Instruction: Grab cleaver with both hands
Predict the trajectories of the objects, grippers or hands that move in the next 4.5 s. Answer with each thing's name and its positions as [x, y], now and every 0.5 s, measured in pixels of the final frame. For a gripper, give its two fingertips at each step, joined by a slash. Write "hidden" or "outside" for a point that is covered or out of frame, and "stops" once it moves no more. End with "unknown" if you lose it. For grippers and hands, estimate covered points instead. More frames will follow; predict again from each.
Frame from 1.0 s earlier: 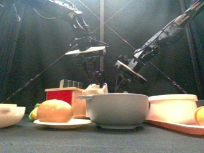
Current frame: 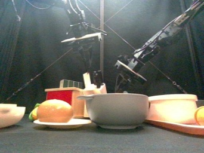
cleaver with black handle: [87, 82] [81, 66] [81, 58] [83, 53] [86, 51] [91, 48] [98, 42] [107, 36] [113, 34] [114, 35]
left gripper: [86, 69]/[89, 68] [80, 52]/[83, 52] [78, 43]/[82, 42] [78, 36]/[80, 34] [76, 31]/[76, 31] [80, 26]/[77, 29] [86, 20]/[84, 24] [94, 15]/[92, 19] [100, 13]/[97, 17] [101, 14]/[99, 19]
right gripper: [116, 94]/[118, 94] [116, 94]/[118, 95] [117, 94]/[119, 94] [125, 78]/[127, 79] [133, 56]/[135, 57] [138, 40]/[139, 42] [139, 33]/[141, 36] [138, 24]/[134, 35] [134, 32]/[133, 45] [129, 38]/[133, 47]

